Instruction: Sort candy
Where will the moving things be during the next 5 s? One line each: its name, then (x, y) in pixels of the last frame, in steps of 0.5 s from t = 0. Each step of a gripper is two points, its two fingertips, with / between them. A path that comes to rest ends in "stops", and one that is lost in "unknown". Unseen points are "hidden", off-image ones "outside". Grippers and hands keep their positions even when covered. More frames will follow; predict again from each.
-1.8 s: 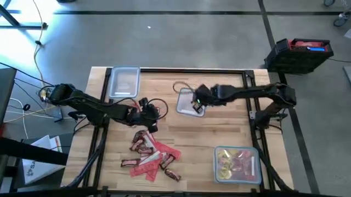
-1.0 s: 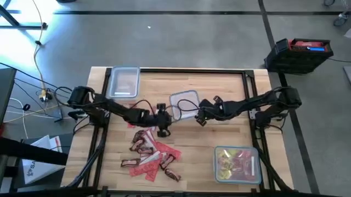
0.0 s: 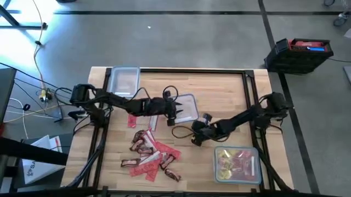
left gripper: (183, 111)/(183, 104) (186, 113)/(186, 107) (185, 112)/(185, 106) (186, 111)/(185, 105) (186, 110)/(185, 105) (186, 111)/(185, 105) (186, 112)/(185, 106) (185, 113)/(184, 107) (181, 114)/(180, 109) (175, 115)/(174, 109) (162, 114)/(162, 109)
right gripper: (195, 130)/(197, 125) (191, 129)/(193, 124) (189, 123)/(191, 119) (189, 122)/(191, 118) (190, 122)/(191, 118) (190, 121)/(191, 118) (189, 121)/(191, 118) (190, 122)/(192, 118) (192, 122)/(193, 118) (193, 121)/(194, 117) (189, 115)/(190, 111)

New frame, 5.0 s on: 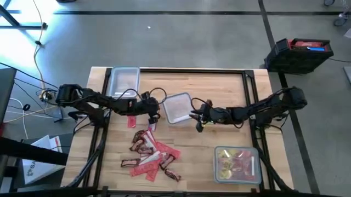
small clear plastic container: (178, 109) (178, 108) (175, 112) (177, 114) (177, 112) (177, 112) (179, 114) (183, 112) (185, 108) (187, 109) (188, 120)
clear lid with blue-grey rim: (178, 108) (178, 106) (175, 110) (177, 113) (177, 110) (177, 111) (179, 113) (183, 111) (185, 105) (188, 108) (188, 119)
left gripper: (162, 114)/(162, 109) (164, 112)/(163, 106) (162, 113)/(161, 108) (164, 119)/(163, 113) (164, 122)/(163, 117) (164, 124)/(164, 119) (161, 133)/(162, 129) (164, 127)/(165, 123) (170, 127)/(170, 122) (167, 124)/(167, 120) (170, 122)/(170, 117)
right gripper: (189, 115)/(190, 111) (178, 111)/(180, 107) (177, 115)/(179, 112) (178, 118)/(179, 113) (178, 113)/(179, 109) (176, 113)/(177, 109) (177, 114)/(178, 111) (184, 119)/(185, 115) (187, 117)/(187, 113) (188, 121)/(188, 116) (191, 129)/(191, 125)

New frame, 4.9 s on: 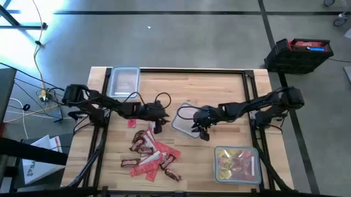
small clear plastic container: (188, 120) (188, 118) (188, 115) (188, 113) (187, 112) (186, 111) (186, 112) (186, 114) (186, 115) (185, 116) (183, 116)
clear lid with blue-grey rim: (188, 120) (188, 117) (188, 114) (188, 112) (187, 111) (186, 110) (186, 110) (186, 112) (186, 114) (185, 115) (183, 116)
left gripper: (170, 121)/(170, 116) (172, 124)/(172, 119) (173, 127)/(174, 122) (168, 125)/(168, 121) (172, 123)/(171, 118) (175, 121)/(174, 117) (175, 123)/(174, 119) (173, 129)/(174, 125) (171, 134)/(173, 129) (170, 133)/(171, 128) (169, 132)/(170, 127)
right gripper: (191, 131)/(191, 127) (188, 122)/(189, 117) (185, 112)/(187, 108) (183, 105)/(185, 101) (183, 108)/(185, 104) (183, 110)/(185, 105) (182, 111)/(184, 107) (181, 116)/(183, 112) (181, 120)/(182, 115) (183, 119)/(184, 115) (185, 118)/(187, 114)

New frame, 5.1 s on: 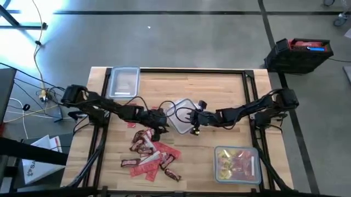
left gripper: (169, 131)/(169, 126) (171, 125)/(170, 120) (172, 126)/(171, 121) (171, 125)/(170, 120) (169, 135)/(171, 130) (170, 127)/(170, 123) (173, 130)/(172, 125) (173, 136)/(175, 130) (176, 129)/(177, 123) (179, 119)/(178, 113) (177, 122)/(177, 117)
right gripper: (185, 118)/(187, 114) (183, 119)/(184, 114) (181, 120)/(183, 116) (182, 124)/(184, 120) (183, 121)/(184, 117) (184, 123)/(185, 118) (183, 121)/(184, 117) (184, 120)/(185, 114) (186, 126)/(187, 119) (188, 135)/(189, 126) (184, 130)/(186, 124)

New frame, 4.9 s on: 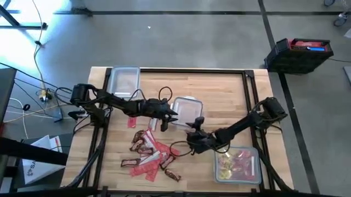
clear lid with blue-grey rim: (187, 112) (186, 112) (185, 112) (187, 108) (196, 100) (210, 97) (220, 94) (226, 89) stops
left gripper: (178, 119)/(178, 114) (170, 131)/(171, 126) (169, 134)/(169, 129) (170, 132)/(170, 127) (170, 132)/(170, 126) (169, 132)/(169, 126) (169, 131)/(169, 125) (169, 131)/(169, 125) (167, 130)/(167, 124) (159, 130)/(159, 123) (153, 131)/(153, 124)
right gripper: (185, 131)/(186, 123) (183, 129)/(185, 125) (181, 127)/(183, 124) (186, 118)/(188, 115) (200, 106)/(201, 104) (210, 102)/(212, 100) (217, 100)/(218, 97) (219, 95)/(220, 92) (216, 97)/(219, 91) (203, 112)/(205, 105) (187, 135)/(188, 129)

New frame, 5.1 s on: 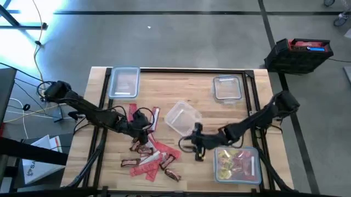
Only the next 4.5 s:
small clear plastic container: (183, 119) (183, 119) (181, 100) (181, 97) stops
red and white candy packet: (154, 119) (154, 119) (154, 119) (154, 119) (154, 119) (154, 119) (154, 119) (155, 115) (157, 110) (158, 108)
left gripper: (154, 131)/(153, 124) (161, 139)/(161, 131) (155, 143)/(156, 134) (149, 145)/(151, 136) (146, 144)/(148, 135) (147, 139)/(148, 130) (147, 134)/(149, 125) (149, 132)/(149, 122) (150, 130)/(150, 121) (151, 129)/(150, 120)
right gripper: (184, 140)/(186, 135) (184, 140)/(186, 136) (177, 116)/(179, 112) (170, 121)/(172, 113) (163, 124)/(166, 114) (158, 123)/(160, 114) (152, 121)/(154, 114) (154, 117)/(155, 112) (156, 112)/(157, 109) (157, 109)/(158, 107)

